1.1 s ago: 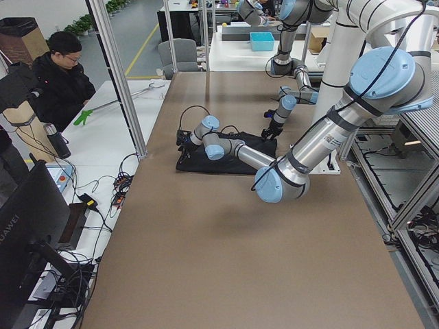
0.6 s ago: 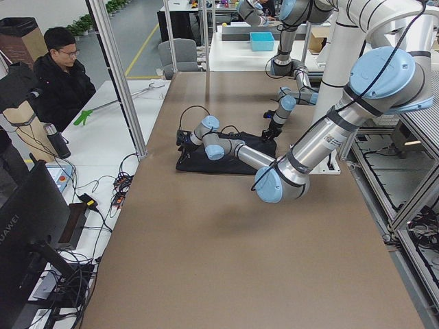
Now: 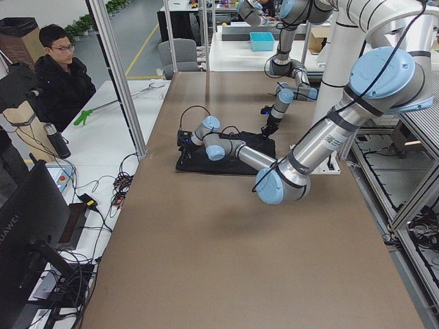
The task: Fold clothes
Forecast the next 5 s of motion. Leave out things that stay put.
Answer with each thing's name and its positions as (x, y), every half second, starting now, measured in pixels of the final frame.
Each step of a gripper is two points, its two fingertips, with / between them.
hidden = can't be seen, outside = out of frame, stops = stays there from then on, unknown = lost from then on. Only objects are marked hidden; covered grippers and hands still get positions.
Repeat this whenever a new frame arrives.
black garment: (228, 154) (228, 154) (228, 154) (228, 154) (229, 153) (229, 152) (223, 151) (216, 150) (213, 150) stops
left gripper: (181, 164)/(182, 162) (216, 167)/(217, 165) (245, 172)/(246, 169) (272, 177)/(272, 174) (276, 173)/(276, 171) (277, 169)/(277, 167) (247, 160)/(248, 158) (217, 152)/(218, 150) (204, 147)/(205, 146) stops
right gripper: (262, 137)/(265, 138) (263, 135)/(265, 136) (263, 133)/(266, 135) (264, 132)/(266, 134) (264, 132)/(266, 133) (265, 131)/(266, 132) (244, 127)/(245, 127) (223, 122)/(224, 123) (212, 121)/(213, 121) (208, 120)/(210, 121) (205, 120)/(206, 121)

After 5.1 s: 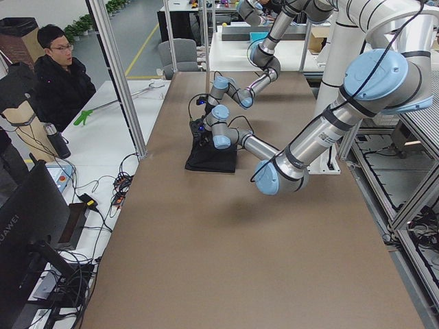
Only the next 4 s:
left gripper: (200, 145)/(202, 144) (197, 146)/(198, 144) (193, 146)/(195, 145) (188, 151)/(191, 149) (184, 157)/(186, 156) (179, 163)/(182, 162) (173, 195)/(175, 193) (168, 250)/(167, 247) (164, 286)/(161, 282)
right gripper: (204, 120)/(205, 121) (199, 125)/(201, 126) (194, 130)/(196, 132) (191, 129)/(193, 130) (189, 124)/(191, 125) (187, 118)/(190, 120) (190, 105)/(192, 106) (198, 83)/(200, 84) (203, 69)/(205, 70)

